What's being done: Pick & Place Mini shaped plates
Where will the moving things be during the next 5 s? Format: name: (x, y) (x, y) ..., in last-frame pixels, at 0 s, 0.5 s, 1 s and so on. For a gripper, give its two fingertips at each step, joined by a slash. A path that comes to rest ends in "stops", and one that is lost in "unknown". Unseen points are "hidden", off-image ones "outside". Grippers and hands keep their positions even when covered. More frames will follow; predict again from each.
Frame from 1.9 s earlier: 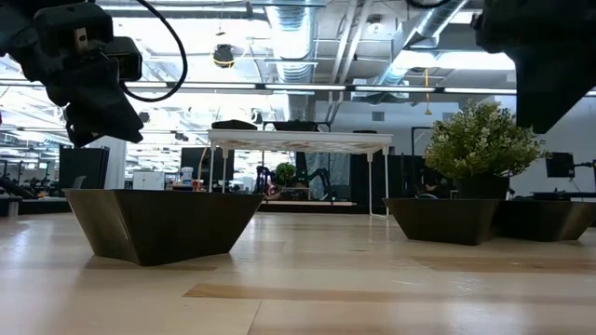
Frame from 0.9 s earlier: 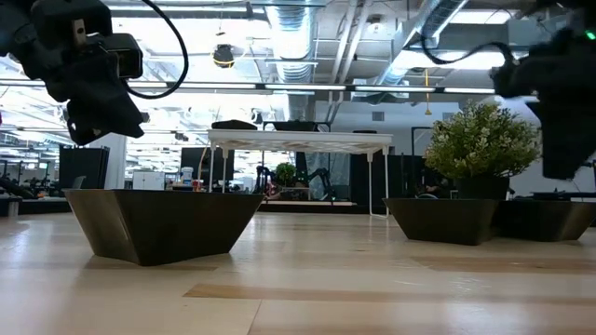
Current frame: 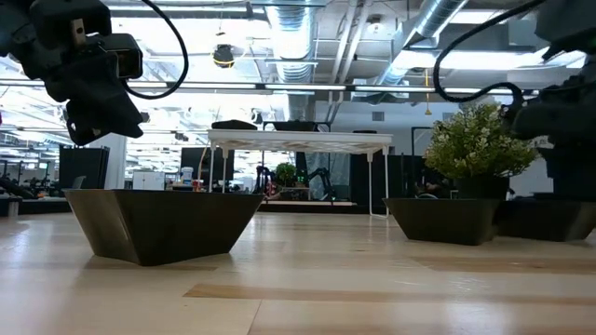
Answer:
black hexagonal mini plate: (547, 220) (497, 166) (441, 108) (363, 41) (311, 56) (298, 87) (295, 114) (293, 128) stops
robot's left gripper: (144, 153)/(144, 142) (144, 153)/(144, 142) (145, 153)/(144, 142) (148, 150)/(149, 139) (154, 146)/(155, 135) (157, 143)/(158, 132) (157, 142)/(158, 130) (157, 142)/(158, 130) (155, 148)/(156, 138) (135, 195)/(133, 189) (145, 182)/(138, 182)
robot's right gripper: (562, 227)/(570, 228) (551, 198)/(551, 199) (473, 117)/(473, 117) (362, 57)/(362, 57) (324, 61)/(324, 61) (308, 111)/(308, 111) (309, 117)/(309, 117) (309, 118)/(315, 121) (310, 78)/(317, 82) (319, 7)/(322, 12) outside

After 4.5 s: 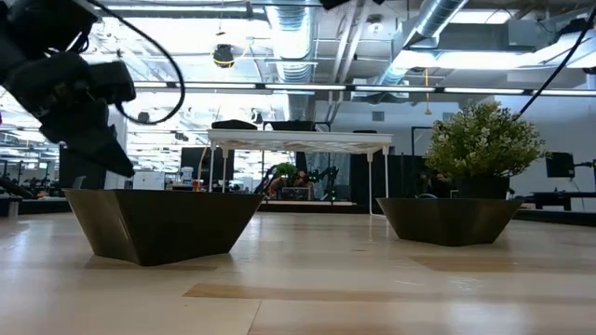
robot's left gripper: (135, 195)/(133, 189) (145, 182)/(138, 182) (155, 185)/(152, 187) (156, 191)/(152, 191) (155, 195)/(151, 195) (156, 205)/(153, 208) (157, 215)/(154, 219) (162, 206)/(160, 208) (166, 190)/(159, 192) (162, 203)/(155, 208) (163, 214)/(157, 219)
robot's right gripper: (319, 7)/(322, 12) outside outside outside outside/(334, 1) outside outside/(337, 1) outside/(340, 4) stops

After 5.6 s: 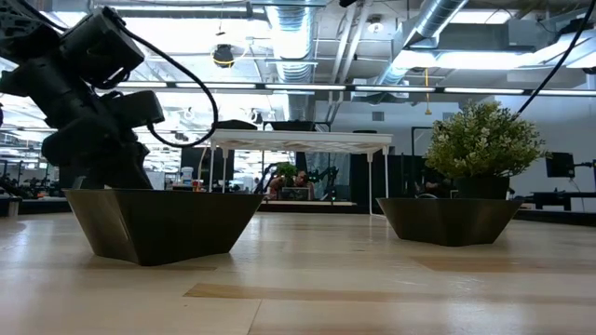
black angular mini plate: hidden (148, 178) (111, 190) (94, 197) (78, 204) (68, 208) (69, 208) (73, 208) (77, 208) (91, 197) (145, 147)
robot's left gripper: (160, 222)/(159, 222) (178, 189)/(178, 188) (147, 205)/(146, 204) (121, 226)/(117, 218) (151, 174)/(142, 152) (112, 213)/(112, 206) (137, 177)/(132, 169) (110, 211)/(104, 206) (92, 233)/(88, 231) (102, 220)/(102, 220) (142, 186)/(142, 186)
robot's right gripper: outside/(341, 4) (307, 24)/(314, 29) (284, 102)/(293, 104) (247, 114)/(257, 119) (240, 105)/(250, 110) (243, 73)/(252, 79) (244, 49)/(251, 57) (246, 49)/(253, 57) (245, 48)/(252, 56) (240, 44)/(247, 52) (249, 52)/(259, 58)

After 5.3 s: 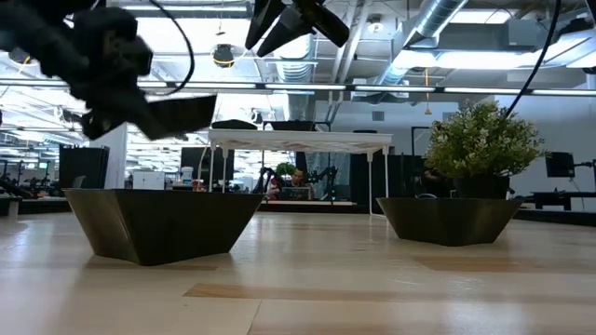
black angular mini plate: (177, 116) (174, 99) (176, 99) (178, 99) (179, 99) (179, 98) (179, 96) (178, 94) (177, 91) (200, 72) (249, 56)
robot's left gripper: (162, 149)/(162, 149) (164, 124)/(164, 124) (165, 124)/(165, 124) (164, 131)/(165, 131) (171, 123)/(171, 123) (170, 122)/(170, 122) (170, 122)/(170, 122) (170, 122)/(170, 121) (174, 119)/(175, 116) (175, 107)/(178, 91) (173, 68)/(173, 49)
robot's right gripper: (248, 50)/(258, 57) (229, 25)/(237, 32) (216, 16)/(225, 24) (204, 58)/(229, 73) (193, 88)/(222, 101) (200, 94)/(227, 105) (197, 92)/(212, 100) (202, 95)/(206, 97) (199, 93)/(199, 94) (219, 88)/(219, 88) (267, 26)/(267, 26)

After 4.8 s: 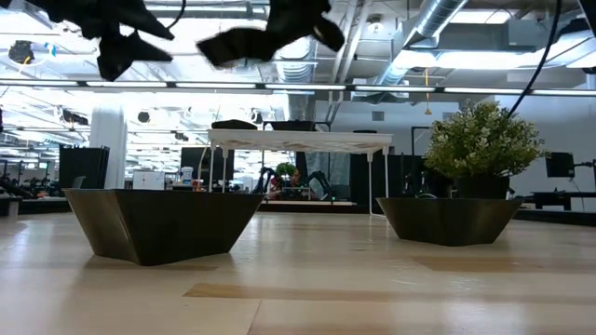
black angular mini plate: (237, 47) (266, 71) (291, 92) (294, 100) (290, 115) (290, 119) (289, 122) stops
robot's left gripper: (174, 79)/(176, 60) (175, 71)/(176, 54) (175, 71)/(176, 53) (175, 71)/(176, 53) (175, 71)/(176, 53) (175, 71)/(176, 53) (167, 102)/(169, 83) (164, 95)/(164, 68) (179, 88)/(179, 62) (160, 112)/(166, 92) (153, 154)/(163, 131)
robot's right gripper: (258, 59)/(258, 59) (292, 49)/(292, 49) (304, 91)/(304, 91) (310, 97)/(310, 97) (304, 112)/(306, 113) (301, 109)/(308, 111) (298, 24)/(303, 28) outside (390, 20)/(391, 28) (412, 91)/(410, 98) (424, 107)/(422, 115)

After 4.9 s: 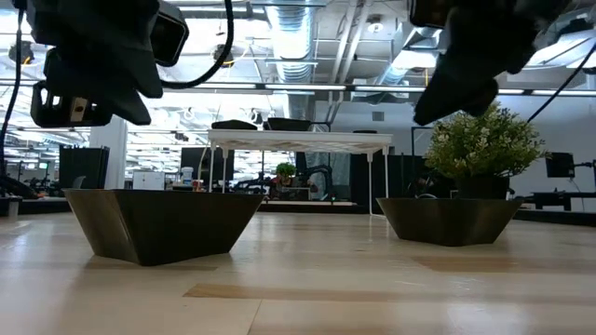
black angular mini plate: (162, 224) (162, 224) (162, 224) (162, 224) (162, 224) (186, 166) (217, 94) (247, 21) (249, 52) (280, 74) (290, 94)
robot's left gripper: (152, 153)/(161, 131) (155, 207)/(174, 180) (139, 223)/(158, 197) (118, 253)/(138, 231) (112, 261)/(127, 243) (144, 238)/(145, 237) (189, 165)/(189, 164) (223, 61)/(223, 61) (231, 73)/(231, 73) (259, 83)/(260, 83) (269, 112)/(269, 112)
robot's right gripper: (419, 109)/(417, 116) (436, 99)/(433, 109) (434, 93)/(430, 103) (431, 93)/(428, 103) (430, 92)/(427, 102) (426, 85)/(423, 96) (422, 77)/(419, 89) (380, 21)/(378, 31) (336, 63)/(339, 68) (334, 75)/(337, 79) (334, 76)/(337, 80)

